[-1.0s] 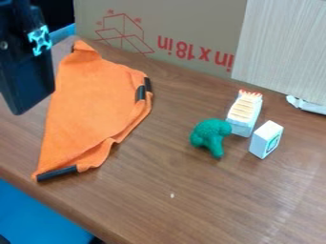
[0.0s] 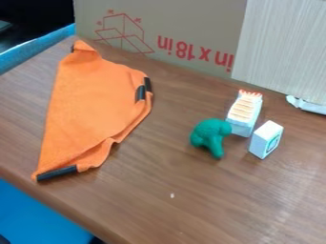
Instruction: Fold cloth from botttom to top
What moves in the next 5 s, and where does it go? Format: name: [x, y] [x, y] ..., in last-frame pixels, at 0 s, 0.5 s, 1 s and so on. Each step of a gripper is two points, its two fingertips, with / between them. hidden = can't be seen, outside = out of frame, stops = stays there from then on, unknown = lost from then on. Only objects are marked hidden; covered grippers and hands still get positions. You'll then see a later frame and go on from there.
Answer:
orange cloth with black tape: [92, 109] [92, 109] [92, 109] [92, 109] [92, 111] [91, 113] [90, 116] [86, 120] [81, 111] [73, 98] [71, 93]
black robot gripper: outside [10, 191]/[20, 164] [28, 192]/[39, 163] [42, 190]/[51, 162] [44, 196]/[52, 173] [44, 205]/[49, 188] [43, 213]/[46, 202] [28, 224]/[30, 216] [24, 145]/[26, 140] [23, 81]/[25, 77] [29, 66]/[31, 63]

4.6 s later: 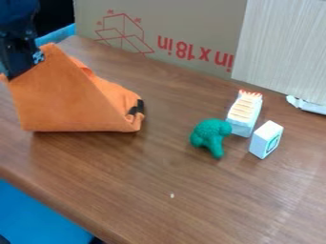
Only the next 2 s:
orange cloth with black tape: [71, 95] [72, 93] [72, 91] [77, 94] [80, 99]
black robot gripper: [22, 73]/[24, 69] [31, 65]/[33, 61] [40, 57]/[42, 53] [51, 52]/[55, 42] [59, 47]/[66, 32]

